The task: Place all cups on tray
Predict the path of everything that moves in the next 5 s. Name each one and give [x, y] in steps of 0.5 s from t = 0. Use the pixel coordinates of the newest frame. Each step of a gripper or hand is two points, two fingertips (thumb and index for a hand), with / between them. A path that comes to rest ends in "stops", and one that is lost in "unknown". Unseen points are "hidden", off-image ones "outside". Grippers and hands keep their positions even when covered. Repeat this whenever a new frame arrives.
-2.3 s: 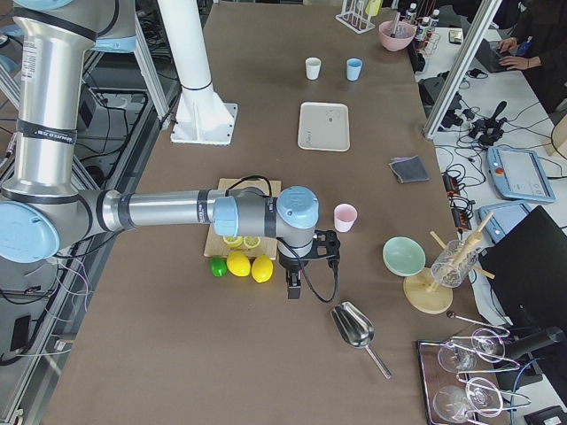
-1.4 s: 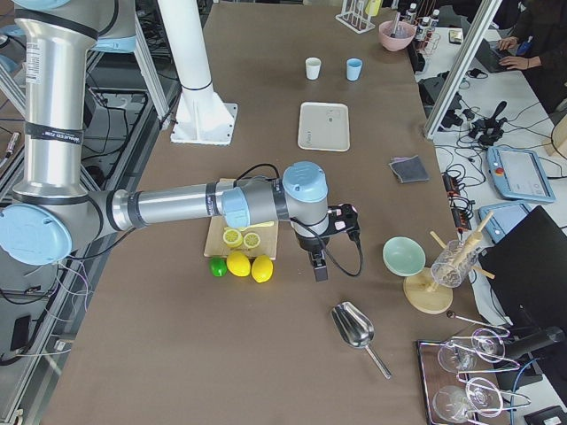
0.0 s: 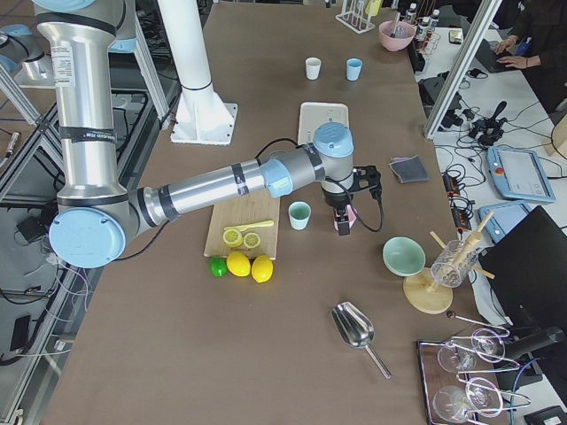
white cup: [313, 68] [313, 68] [313, 68] [313, 68] [315, 69] [320, 76] [316, 89] [313, 100] stops
robot's left gripper: [333, 4]/[328, 8] [323, 33]/[320, 38] [318, 51]/[315, 57] [316, 59]/[314, 64] [315, 64]/[315, 64] [322, 72]/[322, 72] [318, 88]/[318, 88] [314, 96]/[314, 96] [318, 92]/[317, 97] [331, 51]/[325, 60] [336, 24]/[329, 33]
robot's right gripper: [338, 208]/[343, 234] [335, 197]/[335, 221] [333, 196]/[333, 219] [333, 197]/[333, 220] [333, 197]/[333, 220] [332, 199]/[333, 221] [332, 199]/[333, 222] [332, 199]/[333, 222] [332, 199]/[333, 221] [340, 201]/[342, 223] [346, 216]/[349, 235]

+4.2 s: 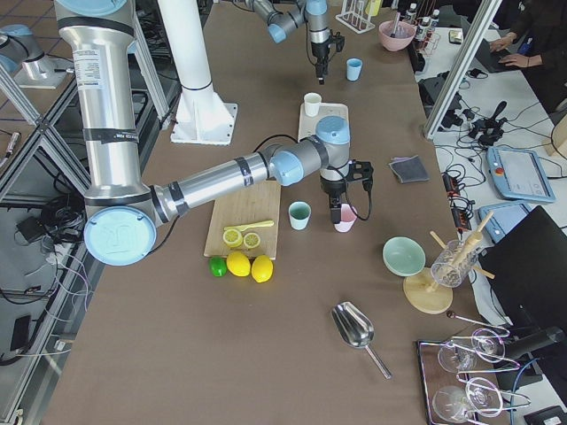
pink cup: [345, 218] [345, 218] [345, 218] [345, 218] [350, 204] [352, 184] [345, 154] [338, 129] [338, 132] stops
robot's left gripper: [325, 76]/[321, 84] [335, 32]/[328, 41] [336, 23]/[329, 32] [336, 23]/[329, 32] [336, 23]/[329, 32] [336, 23]/[329, 32] [336, 24]/[329, 33] [336, 24]/[329, 33] [336, 25]/[329, 34] [344, 33]/[338, 42] [358, 45]/[353, 54]
robot's right gripper: [335, 200]/[336, 222] [344, 206]/[346, 226] [346, 220]/[348, 238] [344, 219]/[346, 232] [345, 221]/[346, 221] [356, 183]/[356, 183] [344, 137]/[344, 138] [337, 131]/[336, 131] [343, 123]/[339, 133] [347, 115]/[343, 132] [345, 127]/[344, 146]

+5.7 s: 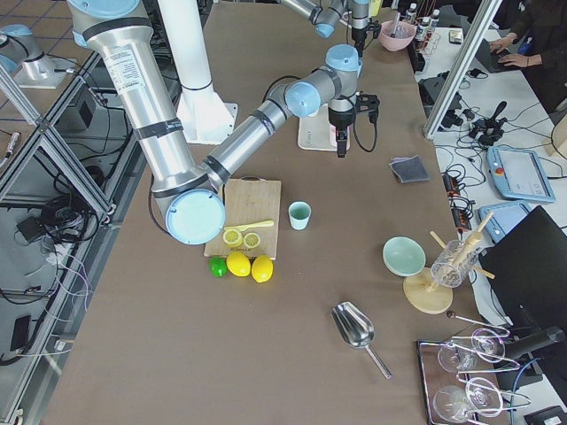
blue cup: [353, 69] [353, 69] [348, 80] [343, 93] [337, 105] stops
green cup: [299, 215] [299, 215] [299, 215] [299, 215] [299, 215] [299, 215] [299, 215] [299, 215] [299, 215] [301, 208] [307, 180]
robot's left gripper: [359, 57]/[355, 65] [355, 67]/[354, 68] [358, 70]/[358, 70] [344, 92]/[344, 92] [338, 102]/[338, 102] [344, 90]/[341, 97] [350, 47]/[345, 55] [350, 36]/[343, 44] stops
robot's right gripper: [341, 136]/[341, 157] [340, 139]/[340, 160] [339, 146]/[340, 167] [328, 174]/[331, 196] [322, 192]/[326, 215] [322, 193]/[326, 216] [318, 194]/[319, 217] [305, 204]/[306, 225] [303, 216]/[304, 236] [303, 223]/[303, 229] [310, 204]/[310, 205]

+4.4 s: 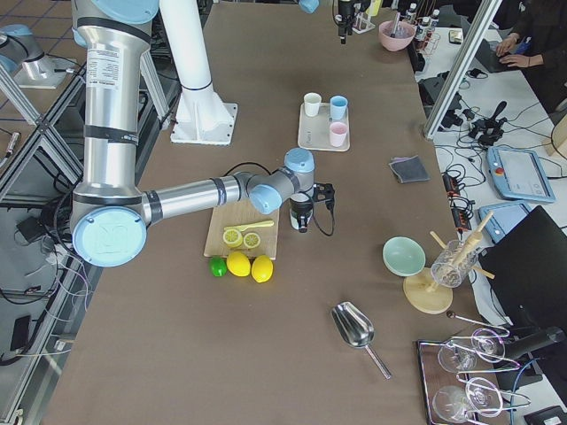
green cup: [299, 215] [306, 187] [312, 159] [318, 131] [315, 124] [314, 126] [314, 127] hidden hidden hidden [314, 127]
hand on the left: [504, 50]/[497, 54] [502, 48]/[495, 53] [501, 47]/[493, 51] [499, 46]/[491, 50] [498, 44]/[488, 43] [499, 45]/[491, 47] [504, 46]/[496, 49] stops
robot's left gripper: [349, 36]/[343, 44] [348, 36]/[342, 44] [348, 37]/[342, 45] [348, 37]/[342, 45] [348, 38]/[342, 46] [348, 38]/[342, 46] [348, 37]/[342, 45] [346, 20]/[340, 29] outside outside outside
robot's right gripper: [302, 220]/[303, 233] [307, 213]/[307, 214] [321, 167]/[320, 168] [316, 135]/[316, 135] [313, 126]/[313, 126] [313, 124]/[312, 126] [323, 115]/[319, 126] [343, 134]/[342, 152] [331, 197]/[337, 222] [283, 274]/[284, 306] [268, 292]/[267, 325]

